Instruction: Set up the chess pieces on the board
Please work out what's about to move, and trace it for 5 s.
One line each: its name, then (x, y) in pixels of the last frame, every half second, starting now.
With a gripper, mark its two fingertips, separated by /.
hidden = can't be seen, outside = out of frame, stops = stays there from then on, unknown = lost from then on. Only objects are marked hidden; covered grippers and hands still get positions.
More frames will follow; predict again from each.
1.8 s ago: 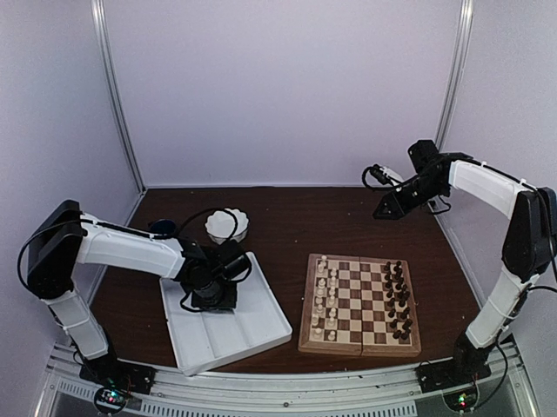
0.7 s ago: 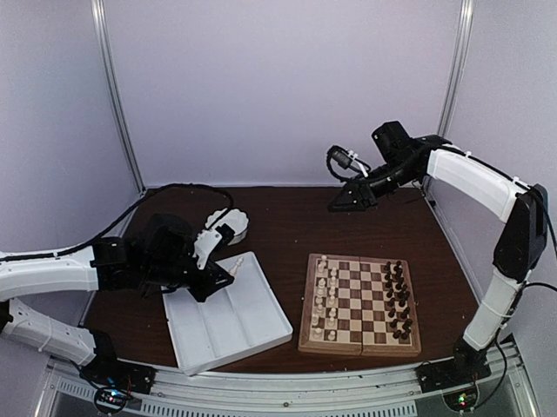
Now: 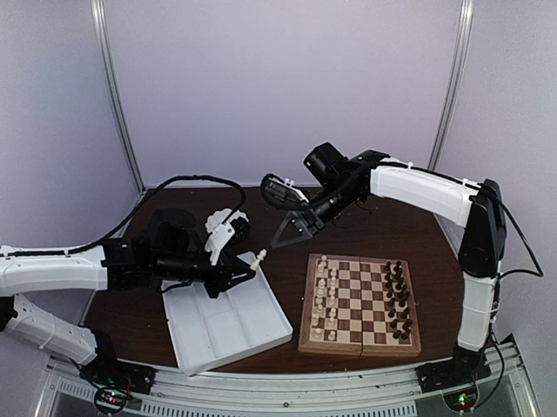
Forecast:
white chess piece: (259, 260) (261, 260) (260, 261) (261, 262) (310, 239) (320, 251) (322, 263) (322, 271) (322, 274) hidden hidden
robot's right gripper: (272, 247)/(274, 247) (266, 251)/(268, 250) (265, 253)/(267, 252) (266, 256)/(267, 255) (314, 235)/(315, 233) (322, 249)/(323, 247) (321, 262)/(322, 259) (319, 269)/(320, 266) (322, 274)/(322, 271) (322, 277)/(322, 274) (321, 278)/(322, 274)

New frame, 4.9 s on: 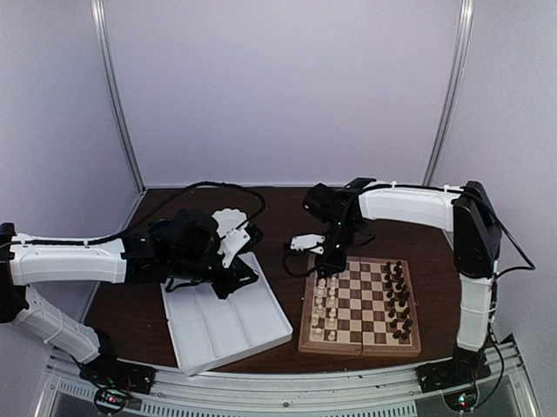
white chess piece: hidden hidden hidden hidden hidden hidden hidden (297, 274) (315, 245) (325, 234) (330, 226)
robot's left gripper: (254, 274)/(256, 278) (254, 274)/(256, 278) (260, 266)/(262, 270) (275, 256)/(277, 258) (287, 267)/(289, 268) (292, 276)/(293, 276) (293, 278)/(294, 278) (289, 272)/(293, 272) (283, 255)/(288, 259) (299, 233)/(306, 242) (316, 229)/(324, 239)
robot's right gripper: (321, 278)/(322, 274) (320, 279)/(321, 273) (325, 262)/(327, 251) (348, 263)/(340, 239) (319, 276)/(308, 253) (303, 283)/(291, 261) (298, 279)/(293, 271) (302, 276)/(300, 271) (321, 251)/(320, 247) (330, 240)/(330, 238) (334, 232)/(334, 230)

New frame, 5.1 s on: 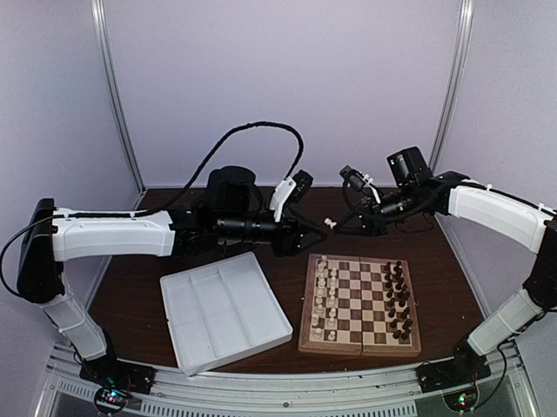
white chess piece: (331, 223) (331, 222) (332, 222) (332, 220) hidden hidden hidden (341, 221) (343, 239) (339, 252) (333, 262)
robot's left gripper: (319, 228)/(326, 237) (325, 225)/(331, 232) (327, 222)/(334, 230) (326, 220)/(333, 227) (329, 213)/(337, 218) (335, 217)/(338, 219) (338, 217)/(339, 218) (340, 213)/(342, 214) (346, 233)/(348, 234) (342, 250)/(343, 252) (339, 257)/(340, 259)
robot's right gripper: (335, 230)/(335, 229) (335, 228)/(335, 227) (335, 228)/(335, 227) (335, 228)/(336, 226) (336, 228)/(336, 226) (337, 227)/(338, 225) (339, 227)/(339, 224) (352, 220)/(352, 215) (381, 217)/(387, 210) stops

